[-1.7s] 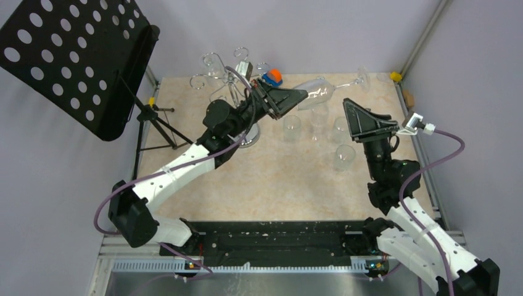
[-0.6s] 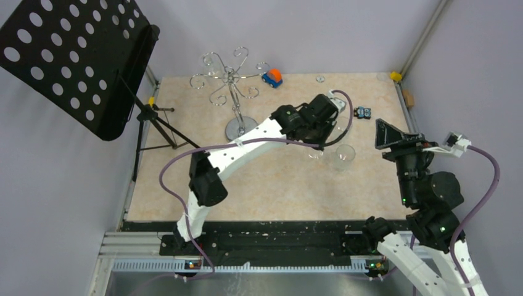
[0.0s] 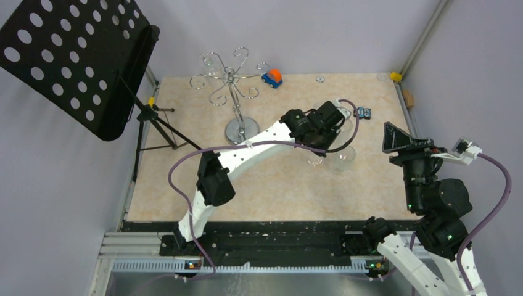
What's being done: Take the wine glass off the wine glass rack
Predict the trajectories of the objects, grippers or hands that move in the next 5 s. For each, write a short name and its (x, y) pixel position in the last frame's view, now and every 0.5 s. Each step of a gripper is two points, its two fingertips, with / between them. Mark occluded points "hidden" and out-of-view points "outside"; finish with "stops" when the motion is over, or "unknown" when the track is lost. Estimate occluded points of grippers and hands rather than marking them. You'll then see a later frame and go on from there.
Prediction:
robot's left gripper: (322, 154)/(323, 154) (323, 152)/(327, 155) (323, 142)/(333, 148) (304, 102)/(322, 111) (215, 61)/(234, 57) (192, 58)/(207, 50) (194, 66)/(207, 56) (199, 62)/(207, 56) (203, 58)/(205, 56) (204, 58)/(205, 57) (208, 57)/(208, 57)

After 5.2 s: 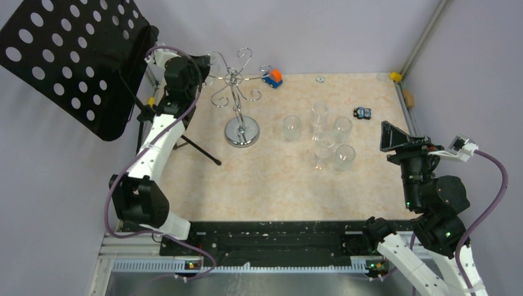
short-stemmed clear wine glass: (211, 70) (216, 68) (221, 65) (223, 63) (224, 62) (226, 61) (228, 61) (221, 61) (216, 59) (214, 50) (217, 37)
robot's left gripper: (208, 57)/(208, 57) (209, 56)/(209, 55) (214, 53)/(214, 52) (214, 48)/(214, 48) (214, 46)/(214, 46) (220, 42)/(220, 42) (224, 46)/(224, 46) (218, 51)/(218, 51) (210, 50)/(210, 50) (204, 39)/(205, 38) (208, 26)/(208, 26)

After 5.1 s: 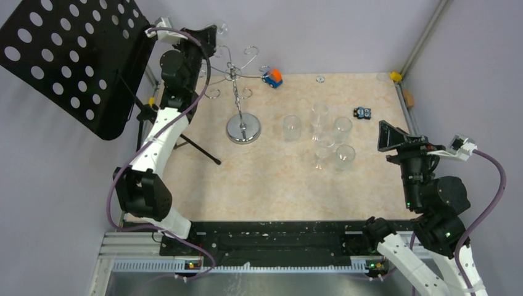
short-stemmed clear wine glass: (217, 34) (247, 40) (269, 54) (299, 85) (303, 93) (303, 101) (304, 113) (305, 126) (290, 148) (289, 152) (291, 153)
robot's left gripper: (215, 26)/(215, 26) (256, 28)/(256, 28) (255, 42)/(255, 42) (276, 70)/(276, 70) (273, 74)/(273, 74) (279, 77)/(271, 73) (264, 88)/(264, 86) (231, 108)/(252, 110) (219, 112)/(242, 116) (214, 114)/(238, 117) (211, 114)/(236, 117)
robot's right gripper: (383, 120)/(396, 126) (355, 117)/(369, 118) (340, 99)/(347, 95) (324, 98)/(321, 92) (319, 105)/(316, 101) (322, 107)/(321, 107) (337, 102)/(337, 102) (309, 126)/(310, 126) (287, 154)/(287, 154) stops

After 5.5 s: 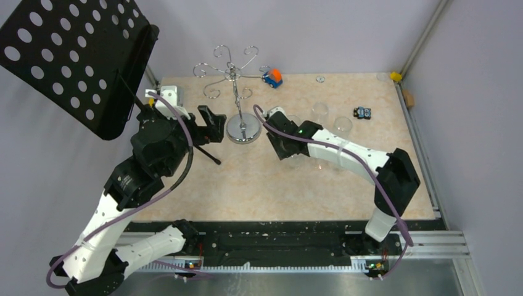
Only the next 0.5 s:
robot's left gripper: (197, 116)/(224, 116) (186, 121)/(214, 121)
robot's right gripper: (282, 152)/(291, 147) (327, 117)/(346, 113)

